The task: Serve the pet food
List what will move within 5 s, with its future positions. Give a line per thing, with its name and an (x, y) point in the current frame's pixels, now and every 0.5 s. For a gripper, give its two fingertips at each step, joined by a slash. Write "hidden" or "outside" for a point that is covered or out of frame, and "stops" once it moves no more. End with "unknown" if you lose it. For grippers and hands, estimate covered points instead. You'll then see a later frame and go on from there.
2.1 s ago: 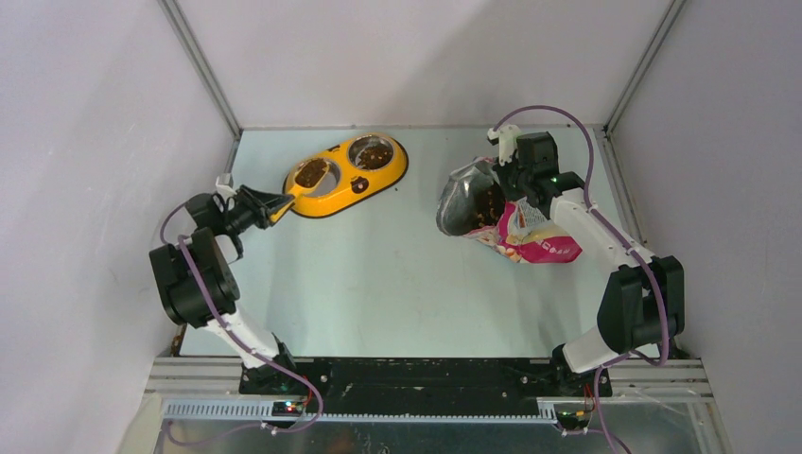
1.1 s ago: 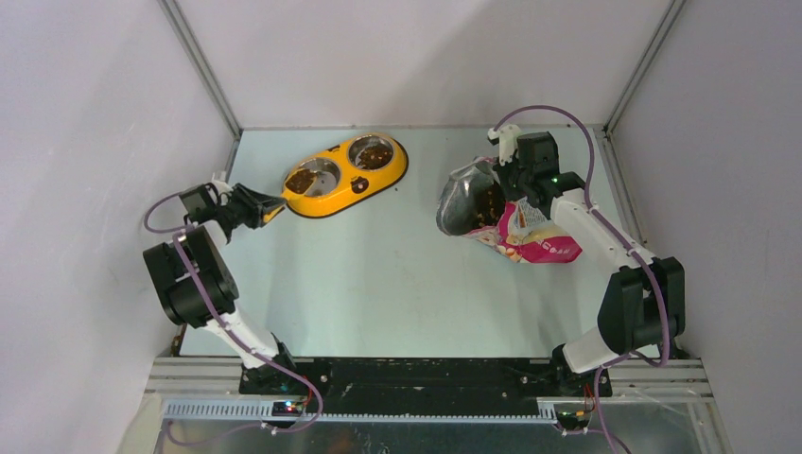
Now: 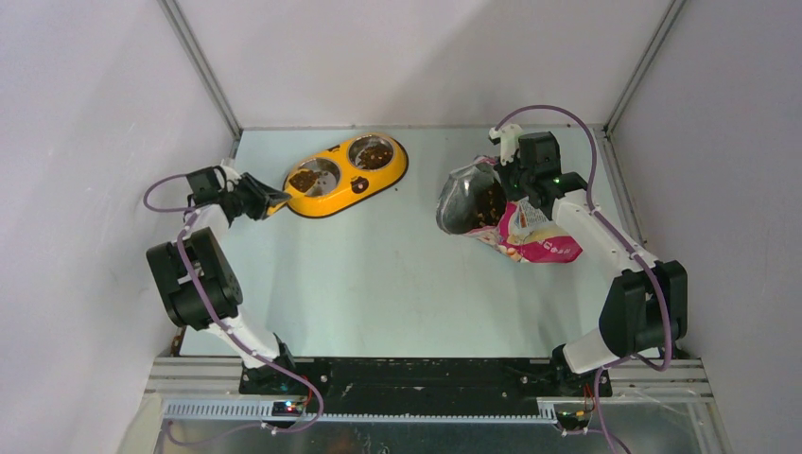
yellow plastic scoop: (294, 188) (294, 188) (294, 188) (289, 186) (289, 185) (290, 181) (292, 175) (298, 172) (307, 176) hidden (315, 184)
robot's left gripper: (287, 202)/(290, 197) (287, 201)/(290, 196) (288, 199)/(291, 194) (286, 196)/(289, 191) (287, 194)/(291, 189) (289, 195)/(294, 190) (288, 183)/(294, 180) (296, 181)/(303, 179) (301, 180)/(309, 181) (303, 177)/(310, 179) (314, 178)/(322, 179)

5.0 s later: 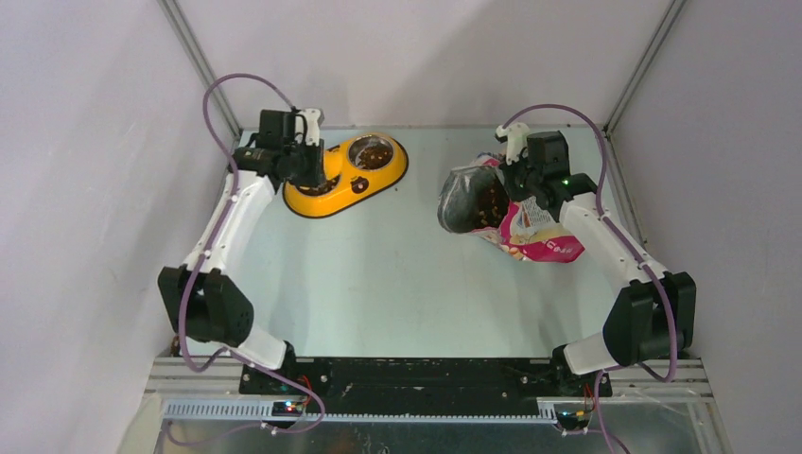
yellow plastic scoop: (315, 184) (369, 225) (375, 241) (371, 236) (365, 243) stops
pink and blue cat food bag: (505, 214) (507, 213) (509, 212) (509, 212) (504, 214) (491, 223) (487, 233) (513, 231) (514, 221) stops
robot's left gripper: (318, 179)/(325, 180) (351, 233)/(356, 234) (356, 248)/(361, 249) (352, 251)/(361, 251) (343, 248)/(365, 248) (340, 214)/(363, 217) (345, 180)/(365, 199) (374, 180)/(390, 212) (423, 168)/(427, 209) (476, 184)/(474, 219) (494, 192)/(492, 218)
robot's right gripper: (507, 186)/(507, 186) (509, 185)/(509, 185) (511, 184)/(511, 184) (510, 184)/(510, 184) (509, 184)/(509, 184) (502, 190)/(502, 190) (498, 184)/(498, 184) (533, 166)/(533, 166) stops

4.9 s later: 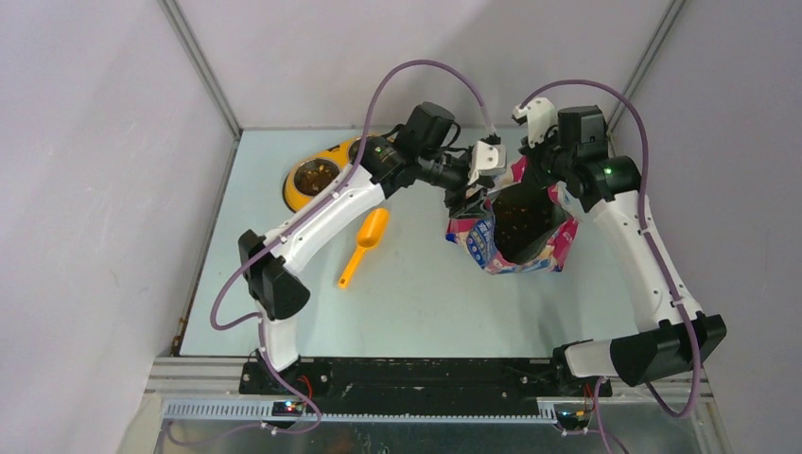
robot's left gripper: (493, 187)/(492, 217) (493, 202)/(492, 209) (490, 199)/(490, 199) (470, 172)/(470, 172) (467, 170)/(467, 170) (463, 168)/(463, 168) (442, 166)/(442, 166) (430, 150)/(440, 185) (461, 134)/(464, 172) (478, 130)/(476, 169) (486, 161)/(486, 161)
robot's right gripper: (534, 166)/(534, 166) (534, 166)/(534, 166) (532, 160)/(538, 157) (545, 167)/(579, 140) (566, 216)/(593, 181) (573, 198)/(577, 193) (573, 204)/(573, 204) (576, 201)/(576, 201) stops

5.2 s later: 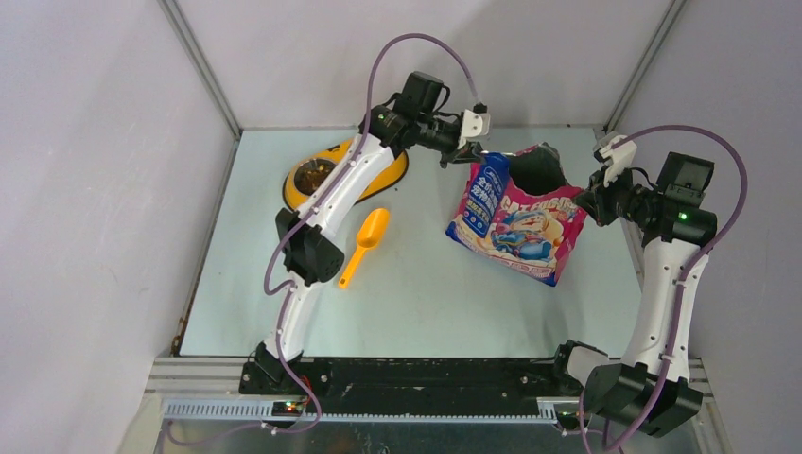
pink and blue cat food bag: (518, 216) (510, 223) (500, 239) (504, 236) (505, 237) stops
robot's left gripper: (486, 162)/(486, 162) (450, 182)/(450, 182) (430, 185)/(430, 185) (445, 133)/(450, 173) (460, 183)/(458, 219) (462, 197)/(463, 199) (463, 193)/(463, 193) (468, 172)/(472, 203) (483, 199)/(484, 207) (480, 201)/(480, 201) (479, 204)/(479, 204)
robot's right gripper: (574, 197)/(574, 197) (578, 200)/(578, 200) (566, 213)/(566, 213) (569, 206)/(569, 206) (573, 208)/(573, 208) (574, 207)/(574, 207) (581, 204)/(581, 204) (582, 204)/(582, 204) (582, 204)/(582, 204) (581, 204)/(584, 202) (528, 212)/(546, 182)

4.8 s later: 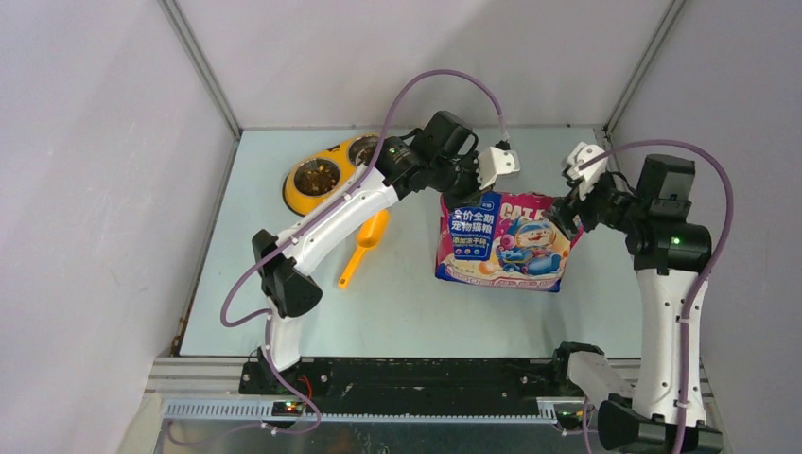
robot's left gripper: (479, 204)/(479, 204) (479, 205)/(479, 205) (478, 204)/(478, 204) (483, 184)/(487, 203) (495, 194)/(497, 209) (495, 194)/(498, 209) (497, 200)/(497, 200) (487, 203)/(489, 215) (485, 202)/(485, 202) (453, 185)/(457, 196) (455, 199)/(455, 199)
robot's right gripper: (544, 211)/(567, 183) (516, 210)/(527, 187) (523, 201)/(523, 201) (524, 201)/(524, 201) (524, 201)/(524, 201) (523, 200)/(523, 200) (524, 199)/(524, 199) (523, 199)/(523, 199) (523, 197)/(523, 197) (525, 197)/(525, 197) (515, 202)/(524, 186)

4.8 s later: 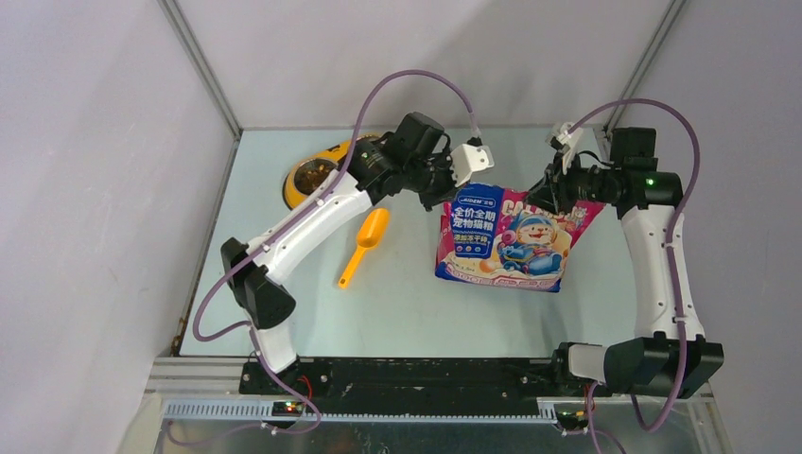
robot's left gripper: (454, 197)/(455, 198) (455, 198)/(455, 198) (456, 196)/(456, 196) (457, 196)/(457, 196) (457, 195)/(457, 195) (459, 194)/(459, 194) (458, 196)/(458, 196) (454, 200)/(454, 200) (452, 199)/(452, 199) (448, 208)/(448, 208) (446, 212)/(446, 212)
robot's right gripper: (523, 198)/(526, 194) (494, 202)/(502, 182) (496, 192)/(496, 192) (511, 192)/(519, 178) (517, 192)/(517, 192) (521, 191)/(533, 177) (541, 201)/(546, 191) (548, 210)/(553, 191) (548, 204)/(548, 204) (543, 212)/(548, 196) (527, 216)/(530, 199)

